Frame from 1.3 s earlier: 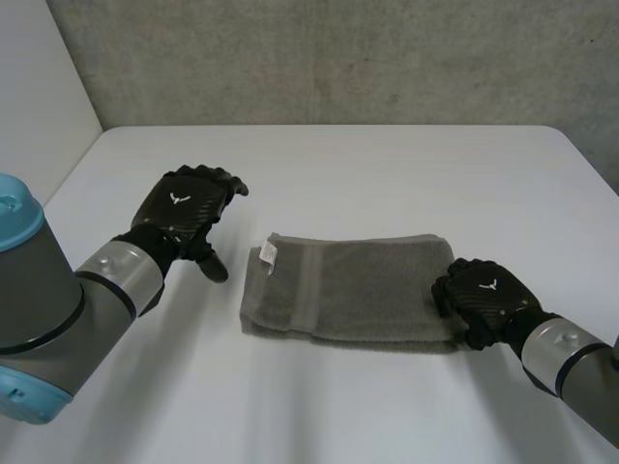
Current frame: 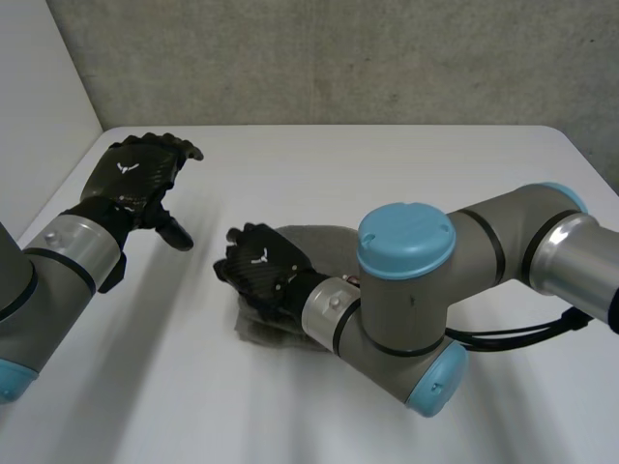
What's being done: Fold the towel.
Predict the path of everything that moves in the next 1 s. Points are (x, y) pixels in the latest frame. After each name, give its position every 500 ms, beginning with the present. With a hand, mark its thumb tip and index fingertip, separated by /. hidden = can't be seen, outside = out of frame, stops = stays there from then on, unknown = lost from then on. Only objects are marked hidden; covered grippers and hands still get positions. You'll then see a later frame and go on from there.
left robot hand: (187, 245)/(200, 157) (187, 238)/(200, 146) (255, 291)/(281, 208)
right robot hand: (250, 303)/(221, 277) (285, 344)/(224, 266) (364, 325)/(341, 242)

